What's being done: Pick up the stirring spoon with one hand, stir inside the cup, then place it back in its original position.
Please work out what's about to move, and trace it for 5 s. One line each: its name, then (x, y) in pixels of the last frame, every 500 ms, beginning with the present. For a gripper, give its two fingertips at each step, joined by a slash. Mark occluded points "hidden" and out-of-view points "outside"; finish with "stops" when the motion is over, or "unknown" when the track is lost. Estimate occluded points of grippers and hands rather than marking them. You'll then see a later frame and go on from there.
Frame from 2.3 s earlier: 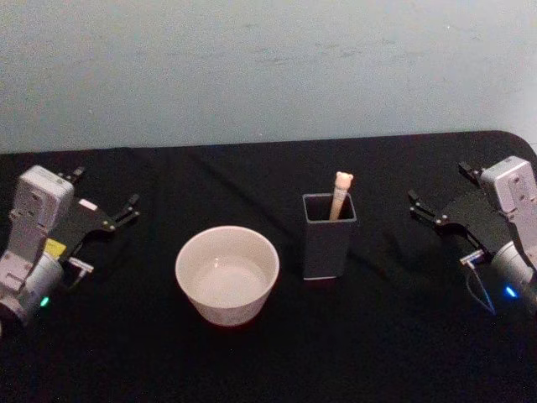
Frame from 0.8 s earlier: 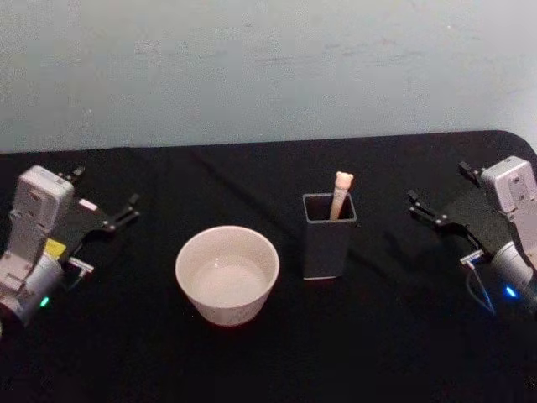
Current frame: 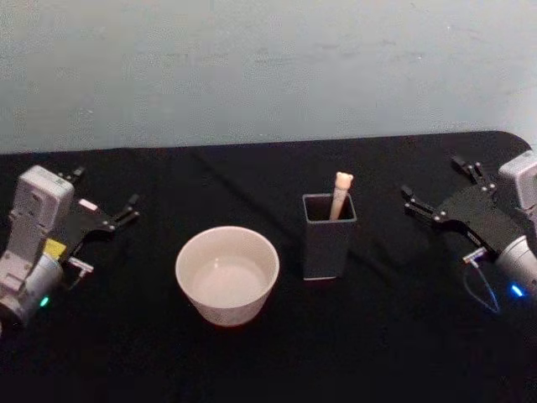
metal spoon with cream bear handle: (333, 221) (333, 221) (333, 221) (333, 221) (333, 221) (333, 221) (333, 221) (333, 220) (332, 215) (332, 205) (341, 172)
robot's right gripper: (408, 191)/(456, 162) (376, 194)/(415, 163) (342, 203)/(373, 171) (329, 201)/(358, 169) (320, 195)/(349, 166) (317, 196)/(346, 166) (319, 192)/(343, 168) (327, 185)/(337, 175) (329, 184)/(336, 177) (323, 172)/(330, 164) (337, 132)/(345, 123)

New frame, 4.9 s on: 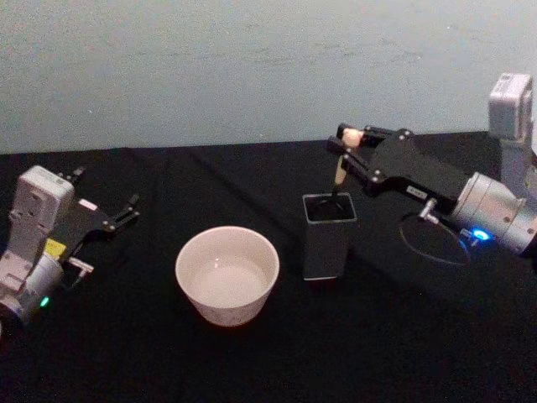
metal spoon with cream bear handle: (339, 179) (326, 154) (282, 164) (249, 198) (234, 222) (228, 226) (232, 230) (234, 248) (235, 258) (236, 237) (242, 229)
robot's right gripper: (335, 140)/(342, 131) (335, 104)/(343, 94) (272, 122)/(279, 112) (233, 168)/(239, 157) (219, 194)/(225, 183) (213, 196)/(220, 186) (219, 195)/(226, 185) (234, 206)/(241, 195) (213, 232)/(219, 220) (206, 206)/(213, 195) (227, 194)/(234, 184)

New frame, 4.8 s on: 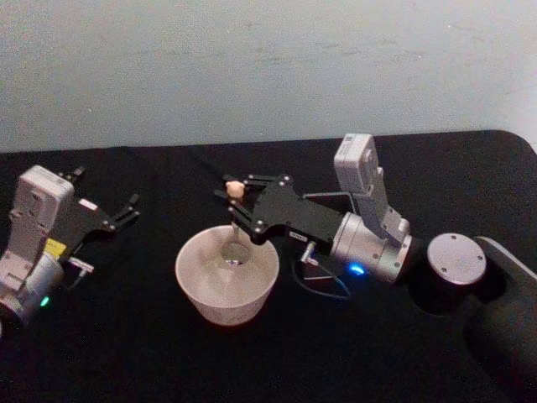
metal spoon with cream bear handle: (236, 224) (250, 237) (242, 248) (225, 240) (223, 242) (232, 251) (241, 259) (233, 247) (227, 232) (241, 229) (246, 250)
robot's right gripper: (220, 193)/(227, 183) (237, 203)/(244, 192) (224, 231)/(230, 220) (201, 220)/(207, 209) (212, 194)/(219, 184) (236, 198)/(243, 188) (234, 225)/(240, 214) (204, 229)/(211, 217) (210, 198)/(217, 188) (227, 196)/(234, 186) (231, 221)/(238, 211)

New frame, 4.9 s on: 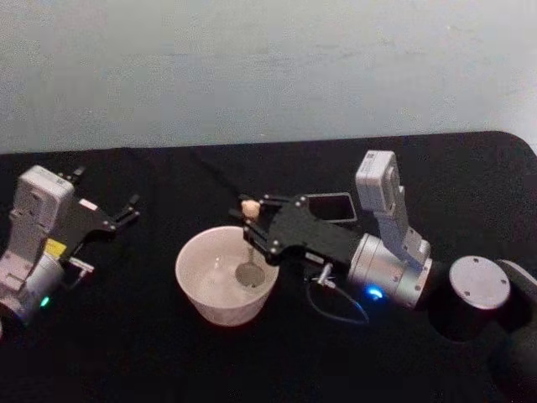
metal spoon with cream bear handle: (251, 245) (230, 260) (218, 243) (230, 223) (237, 222) (253, 181) (286, 154) (315, 144) (329, 153) (331, 171) (330, 191)
robot's right gripper: (235, 213)/(242, 203) (212, 233)/(218, 222) (196, 213)/(202, 202) (216, 192)/(224, 183) (220, 189)/(228, 180) (238, 146)/(246, 136) (272, 107)/(281, 98) (308, 101)/(317, 91) (321, 113)/(331, 104) (320, 126)/(329, 117) (321, 151)/(330, 143)

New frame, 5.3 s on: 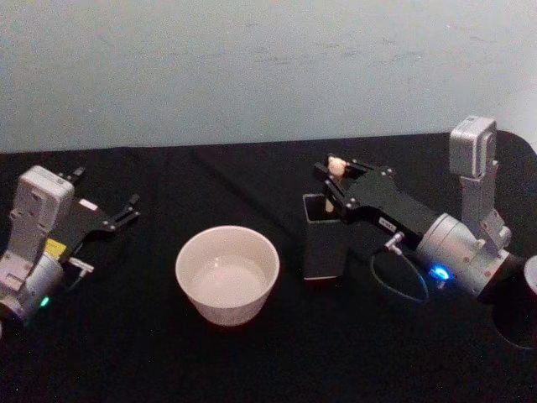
metal spoon with cream bear handle: (330, 203) (328, 216) (327, 224) (325, 225) (328, 222) (332, 220) stops
robot's right gripper: (320, 168)/(329, 162) (320, 182)/(329, 176) (317, 192)/(325, 186) (316, 193)/(325, 186) (306, 198)/(332, 179) (301, 203)/(339, 175) (328, 130)/(373, 102) (380, 143)/(430, 126) (366, 180)/(413, 162) stops

